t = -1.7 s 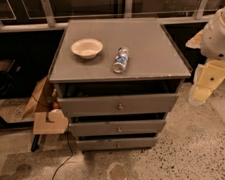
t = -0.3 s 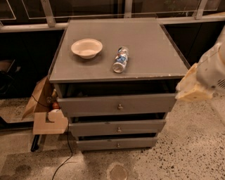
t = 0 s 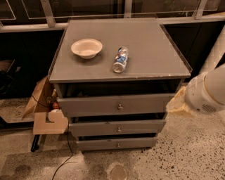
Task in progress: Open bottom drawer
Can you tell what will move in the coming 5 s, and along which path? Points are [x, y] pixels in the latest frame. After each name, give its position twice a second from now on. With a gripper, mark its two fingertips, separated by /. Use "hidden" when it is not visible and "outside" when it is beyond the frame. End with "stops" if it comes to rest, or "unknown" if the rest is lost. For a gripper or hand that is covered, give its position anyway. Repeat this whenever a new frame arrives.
robot gripper with yellow fingers: [167, 107]/[167, 110] [158, 116]/[158, 119] [155, 124]/[155, 128] [154, 132]/[154, 136] [149, 138]/[149, 141] [146, 142]/[146, 144] [144, 146]/[144, 148] [142, 149]/[142, 151] [140, 150]/[140, 153] [137, 152]/[137, 154] [138, 149]/[136, 161]

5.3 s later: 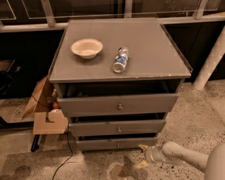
robot gripper with yellow fingers: [139, 146]/[135, 167] [138, 143]/[135, 167] [138, 140]/[134, 167] [137, 138]/[133, 166] [136, 137]/[132, 165] [134, 135]/[130, 162] [135, 135]/[130, 160] [137, 135]/[132, 158] [138, 135]/[134, 157] stops

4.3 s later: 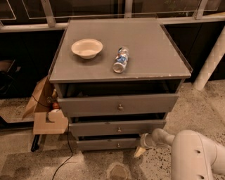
gray wooden drawer: [117, 143] [117, 143] [117, 143] [117, 143] [117, 143] [117, 144] [117, 146] [117, 147] [117, 150] [118, 154] [118, 159]
robot gripper with yellow fingers: [139, 135]/[135, 156] [139, 135]/[135, 157] [139, 135]/[135, 157] [139, 135]/[135, 158] [139, 136]/[135, 158] [140, 136]/[136, 160] [141, 138]/[139, 163] [142, 141]/[142, 166] [143, 144]/[144, 170] [144, 152]/[148, 174] [146, 160]/[151, 179]

